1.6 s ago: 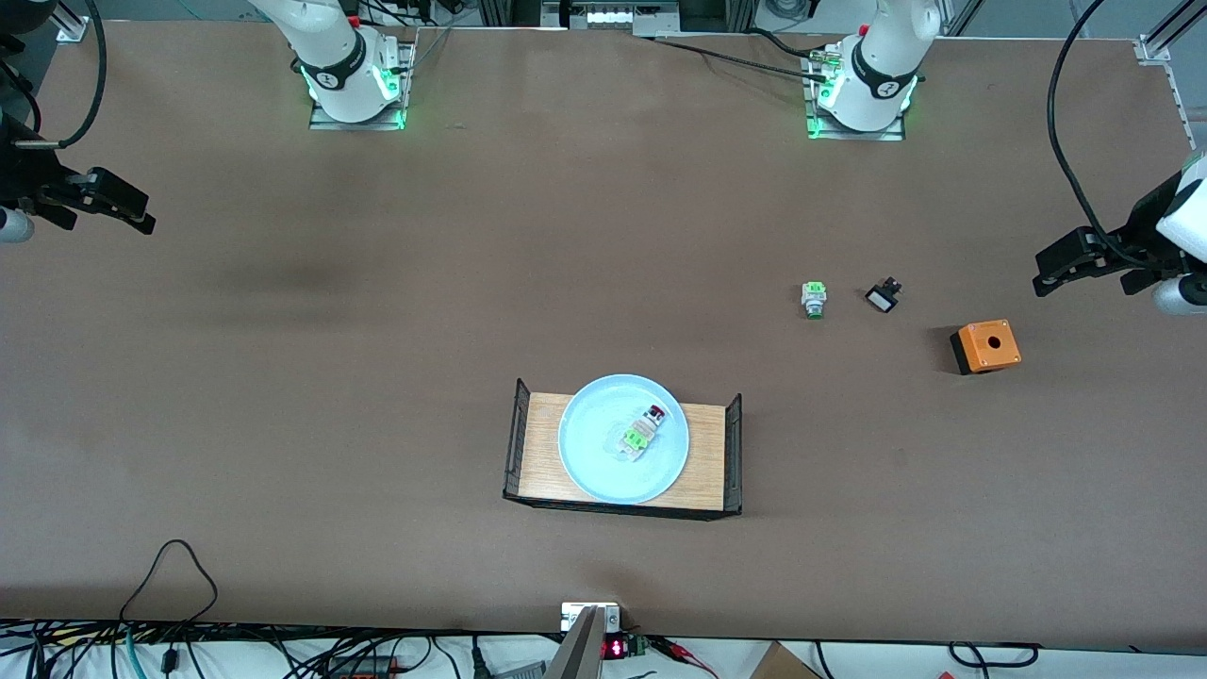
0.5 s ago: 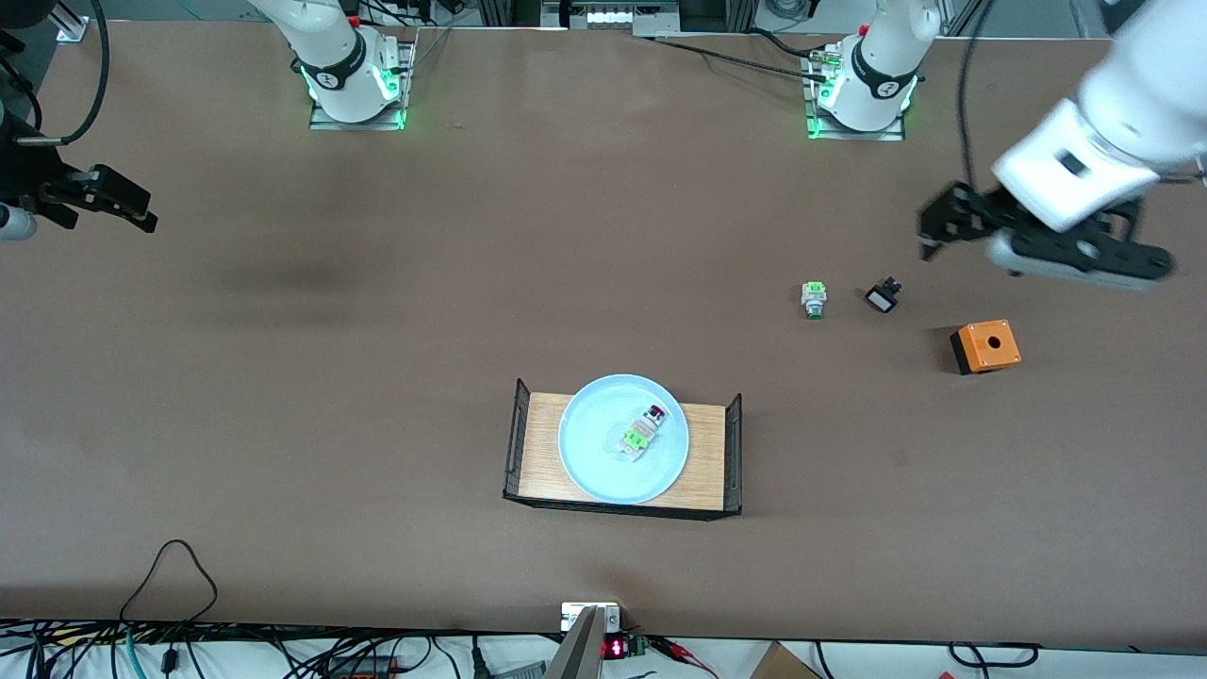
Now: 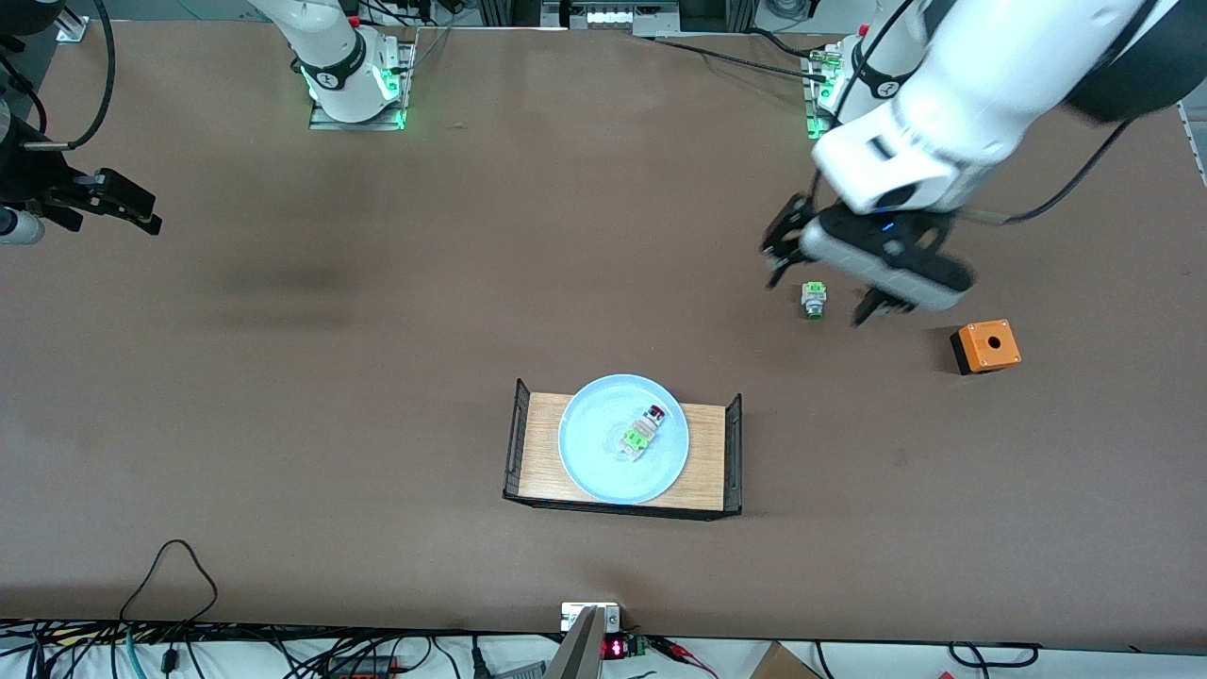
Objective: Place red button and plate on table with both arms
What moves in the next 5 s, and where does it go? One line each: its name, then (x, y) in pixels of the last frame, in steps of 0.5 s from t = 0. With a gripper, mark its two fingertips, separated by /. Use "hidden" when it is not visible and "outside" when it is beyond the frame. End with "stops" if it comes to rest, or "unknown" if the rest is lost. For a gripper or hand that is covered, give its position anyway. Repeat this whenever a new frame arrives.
red button with white-green body: (641, 432) (641, 432) (641, 432) (641, 432) (641, 432) (641, 432) (666, 417) (721, 384) (849, 403) (973, 430) (929, 446)
robot's left gripper: (774, 283)/(851, 318) (662, 359)/(729, 399) (633, 425)/(690, 461) (617, 420)/(672, 453) (613, 411)/(664, 443) (617, 424)/(650, 446) (622, 431)/(645, 446) (692, 380)/(721, 393) (864, 375)/(897, 381) (953, 422)/(983, 427) (908, 446)/(932, 452)
robot's right gripper: (81, 225)/(154, 229) (78, 223)/(151, 228) (84, 228)/(156, 233) (88, 228)/(160, 232) (88, 228)/(160, 232) (89, 228)/(161, 232) (90, 229)/(162, 233) (92, 229)/(164, 233) (96, 228)/(167, 231) (130, 223)/(196, 228) (279, 207)/(339, 229)

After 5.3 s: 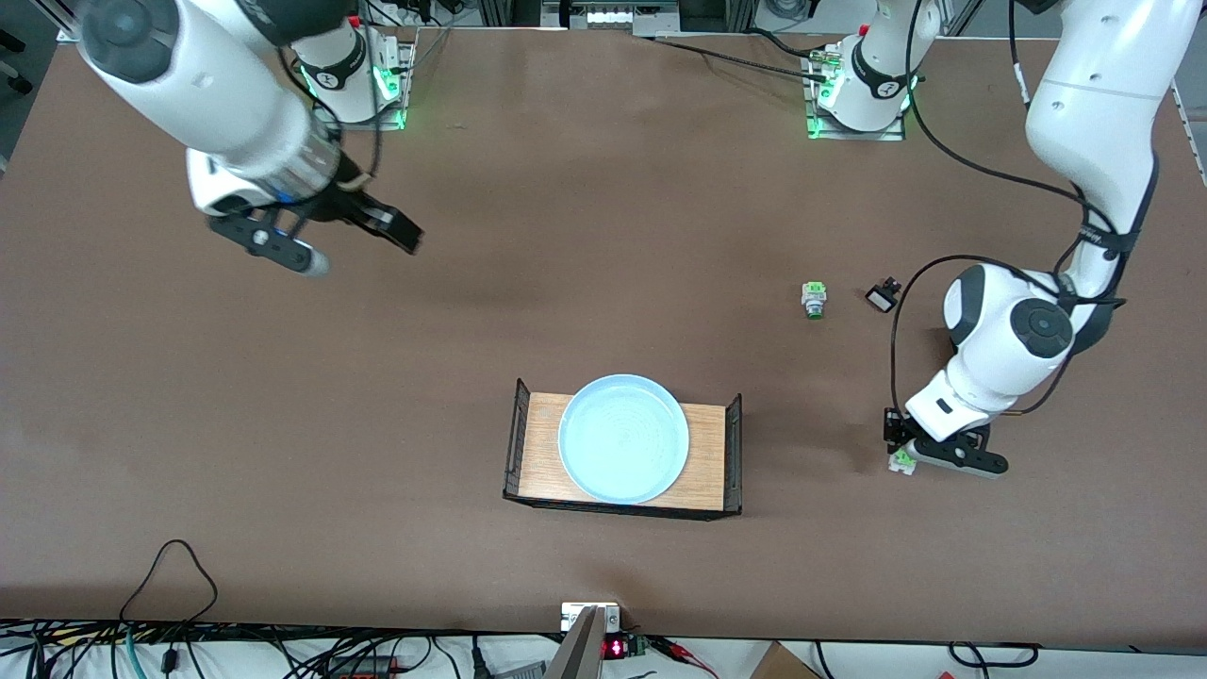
red button with white-green body: (907, 455) (894, 449) (883, 443) stops
robot's left gripper: (891, 450)/(915, 456) (876, 450)/(898, 456) (867, 445)/(898, 454) (879, 420)/(935, 437) (930, 380)/(999, 397) (980, 340)/(1056, 354) (1019, 316)/(1102, 329) (1042, 292)/(1122, 299) (1038, 263)/(1117, 259) (1032, 265)/(1110, 260) (1030, 265)/(1107, 261)
robot's right gripper: (351, 220)/(408, 247) (439, 272)/(485, 306) (516, 301)/(557, 339) (552, 327)/(589, 366) (556, 342)/(592, 381) (552, 370)/(585, 409) (551, 374)/(583, 413) (552, 375)/(584, 414) (557, 380)/(587, 415) (572, 372)/(601, 404) (581, 383)/(595, 399)

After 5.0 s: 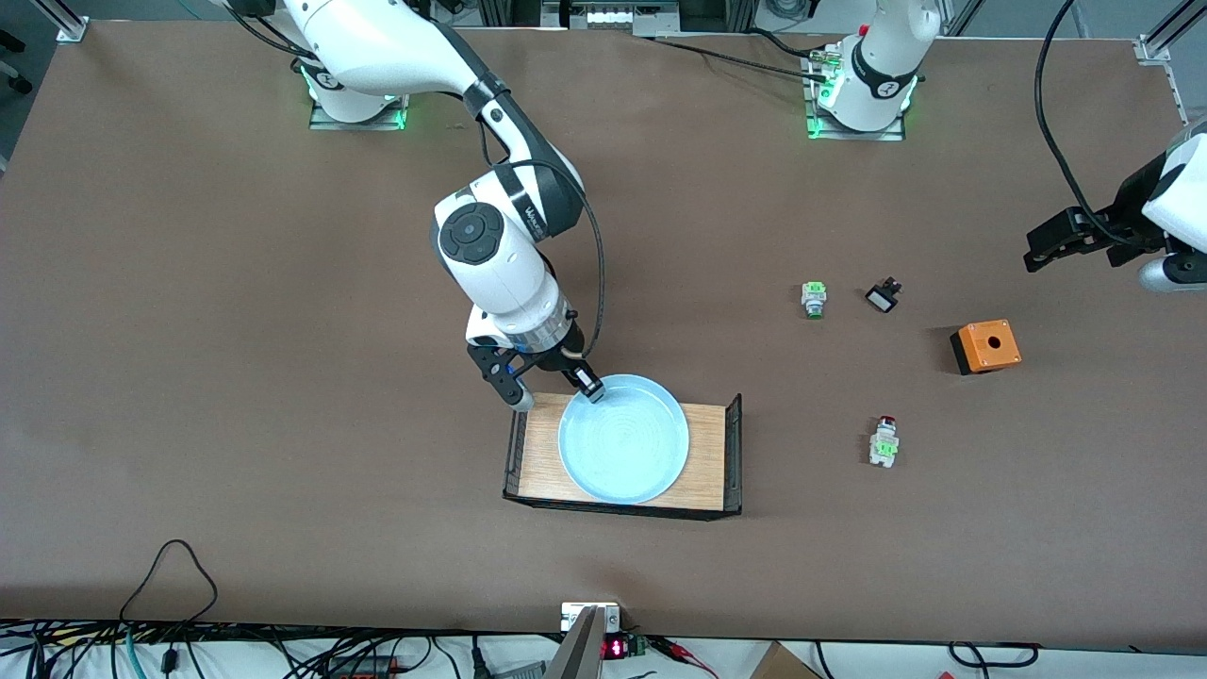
light blue plate: (624, 438) (624, 438) (626, 436) (637, 433) (617, 417) (539, 377) (431, 341) (351, 319) (304, 301) (289, 298) (303, 291)
robot's right gripper: (581, 383)/(595, 399) (585, 388)/(591, 394) (588, 391)/(589, 392) (598, 393)/(599, 394) (591, 366)/(592, 367) (497, 321)/(498, 322) (371, 301)/(372, 302) (294, 295)/(296, 296) (239, 287)/(241, 287) (230, 292)/(231, 292) (247, 287)/(248, 287)

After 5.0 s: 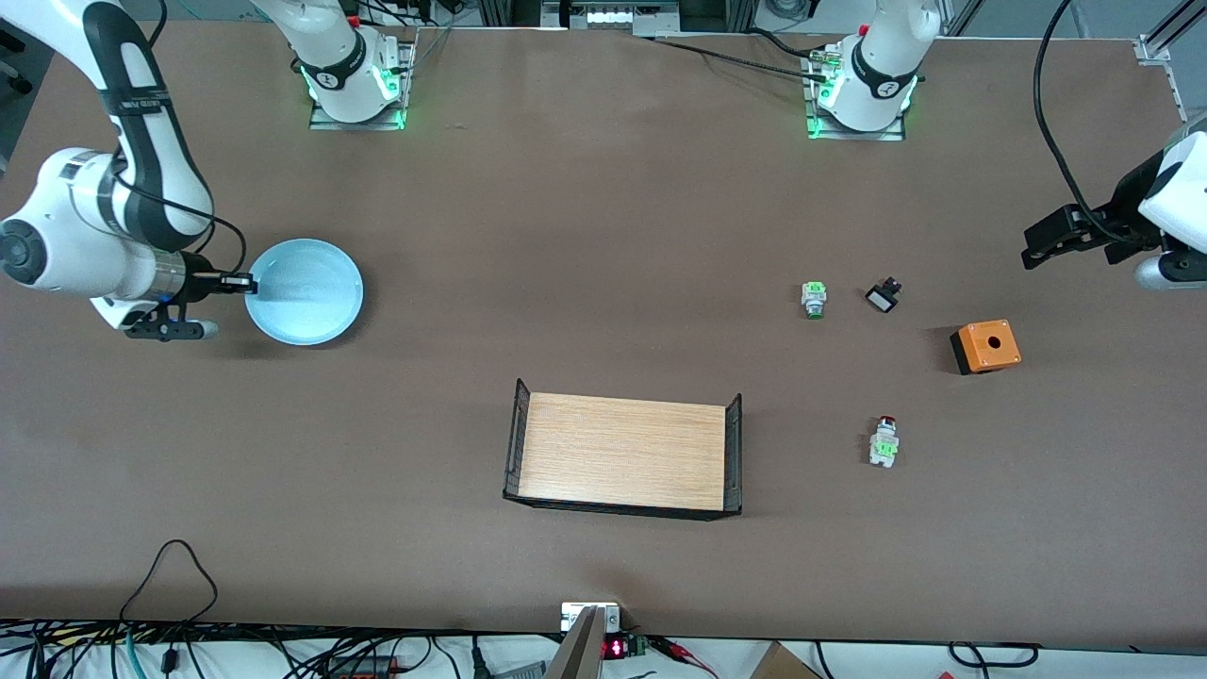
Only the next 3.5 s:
robot's right gripper: (249, 287)/(250, 287) (256, 283)/(258, 283) (231, 280)/(257, 279) (203, 292)/(256, 294) (102, 286)/(174, 287) (33, 268)/(111, 275) (49, 258)/(125, 265) (63, 239)/(138, 245)

